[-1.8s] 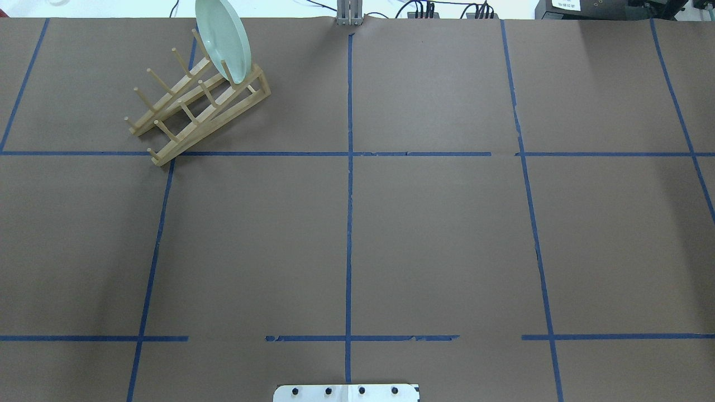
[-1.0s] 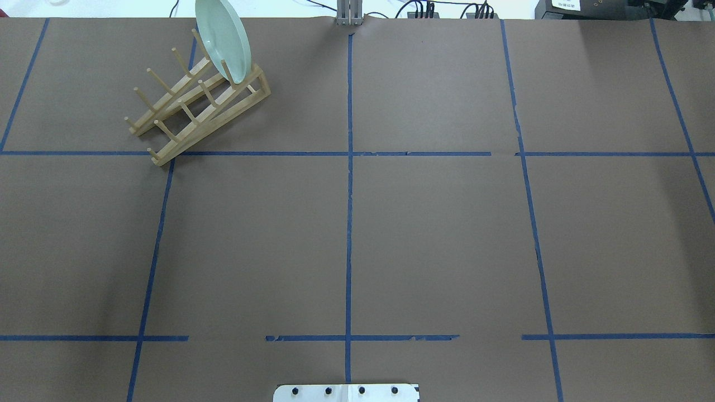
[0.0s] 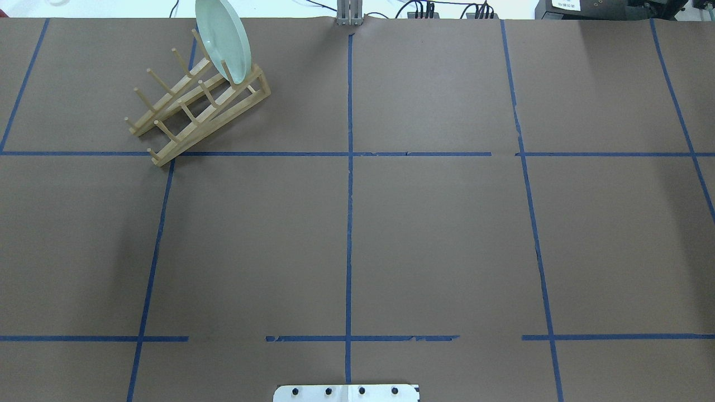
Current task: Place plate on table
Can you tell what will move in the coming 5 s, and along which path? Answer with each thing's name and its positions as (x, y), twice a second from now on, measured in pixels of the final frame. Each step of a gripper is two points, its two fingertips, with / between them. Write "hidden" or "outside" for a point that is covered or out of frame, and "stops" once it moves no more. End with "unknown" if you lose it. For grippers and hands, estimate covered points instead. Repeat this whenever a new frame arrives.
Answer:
pale green plate: (223, 37) (223, 37) (223, 37) (223, 37) (223, 37) (223, 37) (220, 24) (216, 8) (240, 103) (261, 191) (262, 228)
robot's left gripper: outside (58, 73)/(80, 37) (166, 41)/outside (207, 28)/outside (214, 25)/outside (219, 18)/outside outside outside (254, 44)/(255, 42) (286, 166)/(287, 165) (294, 216)/(295, 215)

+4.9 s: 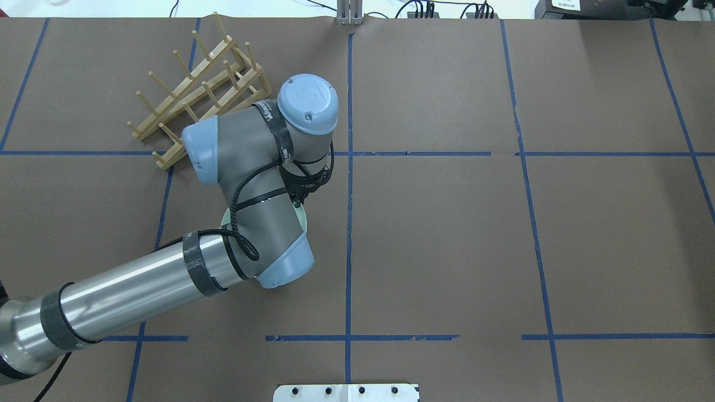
pale green plate: (264, 224) (257, 244) (255, 251) stops
robot's left gripper: (295, 210)/(296, 210) (288, 223)/(290, 222) (259, 189)/(288, 184) (114, 70)/(168, 74) outside outside outside outside outside stops

